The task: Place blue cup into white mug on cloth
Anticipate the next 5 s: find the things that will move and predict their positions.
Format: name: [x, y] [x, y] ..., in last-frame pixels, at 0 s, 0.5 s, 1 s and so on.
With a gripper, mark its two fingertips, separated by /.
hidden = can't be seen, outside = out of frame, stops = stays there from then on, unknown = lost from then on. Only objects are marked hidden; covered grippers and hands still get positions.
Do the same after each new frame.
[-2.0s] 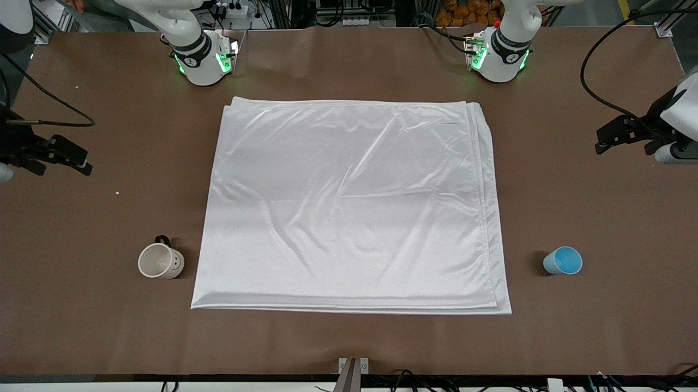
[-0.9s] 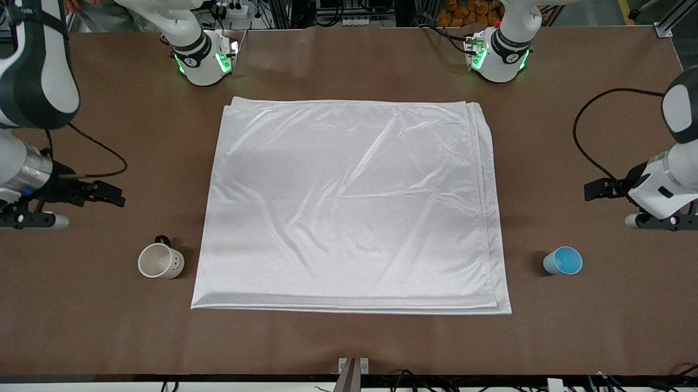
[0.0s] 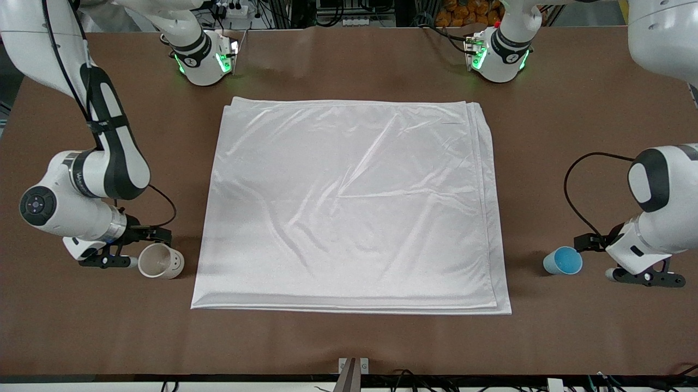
white mug: [160, 260] [160, 260] [160, 262] [159, 269] [191, 270] [268, 253] [324, 231] [354, 223] [355, 227] stops
blue cup: [563, 261] [563, 261] [563, 261] [563, 261] [568, 265] [561, 262] [528, 256] [498, 245] [464, 235] [443, 225] [414, 213]
robot's left gripper: [579, 250]/[617, 253] [573, 265]/[608, 267] [569, 264]/[603, 266] [573, 264]/[583, 264] [582, 269]/[583, 269] [578, 264]/[579, 264] [540, 257]/[542, 257] [506, 246]/[508, 245] [475, 235]/[476, 235] [460, 227]/[462, 227] [425, 211]/[427, 211]
robot's right gripper: [138, 238]/[168, 239] [146, 241]/[173, 242] [155, 246]/[172, 246] [159, 250]/[165, 250] [187, 252]/[194, 251] [266, 231]/[273, 230] [321, 209]/[328, 208] [351, 204]/[357, 202] [350, 208]/[356, 207] [341, 213]/[355, 210] [326, 207]/[357, 202]

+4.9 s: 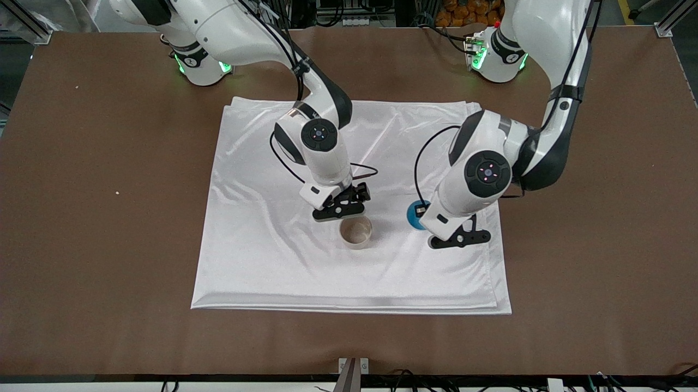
blue cup: [421, 215] [388, 207] [370, 218] [362, 222] [358, 224] stops
robot's left gripper: [432, 215]/[434, 215] [400, 207]/[402, 207] [381, 215]/[383, 215] [373, 219]/[375, 219] [368, 220]/[369, 220] [359, 222]/[370, 219] [370, 239]/[400, 231] [448, 275]/[480, 268] [513, 283]/[548, 281] [558, 265]/[594, 263] [592, 179]/[632, 179]
robot's right gripper: [329, 209]/[359, 204] [309, 197]/[344, 193] [261, 185]/[300, 180] [190, 173]/[233, 170] [101, 174]/[144, 178] [53, 177]/[96, 184] [47, 183]/[90, 187] [54, 188]/[98, 189] [55, 182]/[98, 183] [53, 181]/[97, 182] [50, 180]/[94, 180]

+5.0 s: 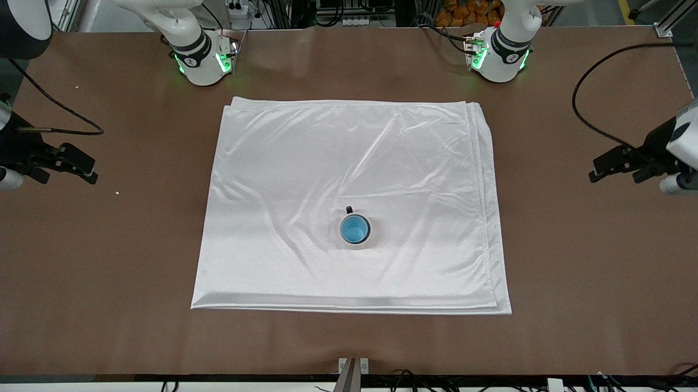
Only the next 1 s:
robot's left gripper: [592, 179]/[632, 179] [604, 135]/[653, 136] [605, 129]/[654, 130]

